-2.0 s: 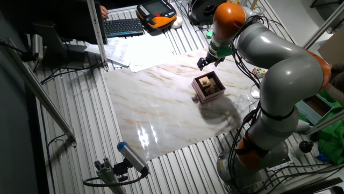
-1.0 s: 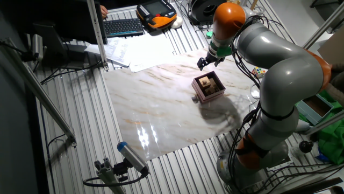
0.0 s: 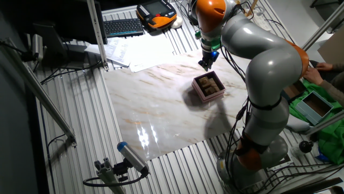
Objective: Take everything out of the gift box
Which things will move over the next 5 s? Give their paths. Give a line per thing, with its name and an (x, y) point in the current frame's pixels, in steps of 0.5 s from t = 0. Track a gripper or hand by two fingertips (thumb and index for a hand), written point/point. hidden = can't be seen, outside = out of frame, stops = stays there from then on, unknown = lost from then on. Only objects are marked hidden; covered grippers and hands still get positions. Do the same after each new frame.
small wooden cube: (205, 82) (205, 82) (205, 82) (205, 82) (205, 82) (205, 82) (205, 82) (205, 82) (205, 81) (208, 77) (214, 68)
gripper: (206, 71)/(209, 69) (207, 70)/(207, 70) (207, 70)/(207, 70) (207, 70)/(207, 70) (207, 70)/(208, 70) (203, 72)/(209, 69) (202, 80)/(208, 76) (201, 85)/(207, 81) (202, 85)/(207, 82) (207, 80)/(210, 78) (214, 69)/(216, 66)

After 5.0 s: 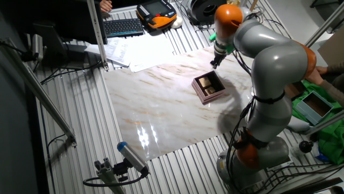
hand on the right: (309, 70)/(305, 75) (309, 71)/(305, 75) (311, 72)/(307, 77) (314, 73)/(310, 77) (302, 73)/(296, 76) (245, 84)/(240, 88) (228, 85)/(227, 91) (227, 85)/(226, 91) (248, 93)/(248, 99) stops
gripper: (215, 68)/(218, 66) (217, 68)/(222, 64) (211, 75)/(217, 71) (207, 84)/(213, 81) (207, 85)/(213, 81) (205, 84)/(212, 81) (203, 84)/(212, 79) (203, 84)/(213, 79) (207, 84)/(213, 81) (208, 87)/(216, 82) (211, 90)/(219, 84)

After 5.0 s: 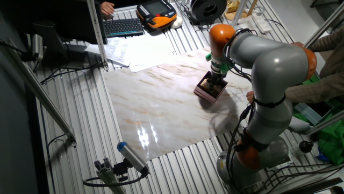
gripper: (210, 89)/(218, 84) (212, 92)/(220, 86) (214, 94)/(220, 90) (216, 90)/(219, 87) (218, 80)/(221, 77) (219, 73)/(222, 71) (218, 72)/(222, 69) (214, 74)/(221, 70) (207, 79)/(214, 75) (203, 84)/(212, 79) (201, 86)/(210, 82)

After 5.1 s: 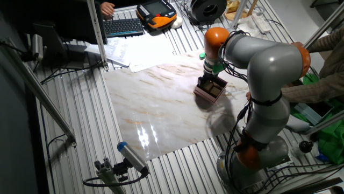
large wooden block: (206, 85) (206, 85) (207, 86) (211, 82) (216, 76) (222, 71) (223, 72) (223, 77) stops
gripper: (201, 87)/(210, 82) (201, 87)/(209, 82) (201, 88)/(209, 84) (204, 84)/(210, 80) (212, 76)/(217, 71) (218, 72)/(224, 67) (218, 72)/(224, 67) (216, 72)/(225, 65) (212, 78)/(220, 72) (211, 85)/(218, 79) (211, 91)/(219, 85)

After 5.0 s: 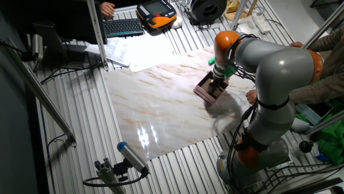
pink gift box: (211, 88) (211, 88) (211, 88) (211, 88) (211, 88) (211, 88) (211, 88) (211, 89) (213, 92) (224, 98) (226, 100)
medium wooden block: (215, 92) (215, 92) (215, 91) (217, 91) (219, 84) (222, 77) (223, 71) (215, 68) (203, 64) stops
small wooden cube: (212, 81) (212, 81) (212, 81) (212, 81) (212, 81) (212, 81) (212, 81) (212, 84) (211, 87) (222, 94) (225, 98)
hand on the right: (248, 94)/(248, 100) (248, 94)/(248, 100) (248, 94)/(248, 100) (248, 94)/(248, 100) (248, 94)/(248, 100) (247, 93)/(247, 99) (246, 93)/(245, 99) (238, 93)/(235, 99) (229, 94)/(226, 100) (237, 99)/(235, 106) (239, 102)/(236, 108)
gripper: (211, 91)/(219, 85) (211, 95)/(218, 89) (212, 96)/(218, 90) (213, 92)/(217, 88) (216, 81)/(220, 77) (220, 73)/(225, 69) (220, 72)/(225, 68) (219, 72)/(225, 67) (215, 73)/(223, 67) (211, 75)/(219, 70) (208, 78)/(216, 74)

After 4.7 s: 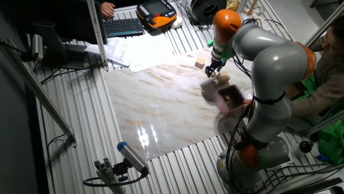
pink gift box: (230, 100) (224, 100) (218, 100) (218, 99) (226, 100) (218, 100) (207, 91) stops
small wooden cube: (228, 98) (223, 98) (218, 98) (220, 99) (226, 100) (219, 100) (207, 92) (206, 91) stops
hand on the right: (242, 102)/(240, 108) (238, 102)/(234, 109) (233, 101)/(228, 109) (233, 100)/(230, 107) (238, 101)/(235, 108) (233, 100)/(230, 107) (221, 93)/(218, 100) (221, 91)/(218, 97) (220, 90)/(218, 96) (223, 90)/(221, 96) (229, 89)/(226, 94)
gripper: (209, 77)/(217, 72) (207, 78)/(216, 74) (205, 79)/(214, 75) (204, 80)/(213, 76) (203, 80)/(212, 76) (201, 82)/(209, 78) (201, 82)/(210, 78) (203, 81)/(212, 76) (205, 80)/(214, 75) (205, 81)/(214, 76) (203, 82)/(211, 77)

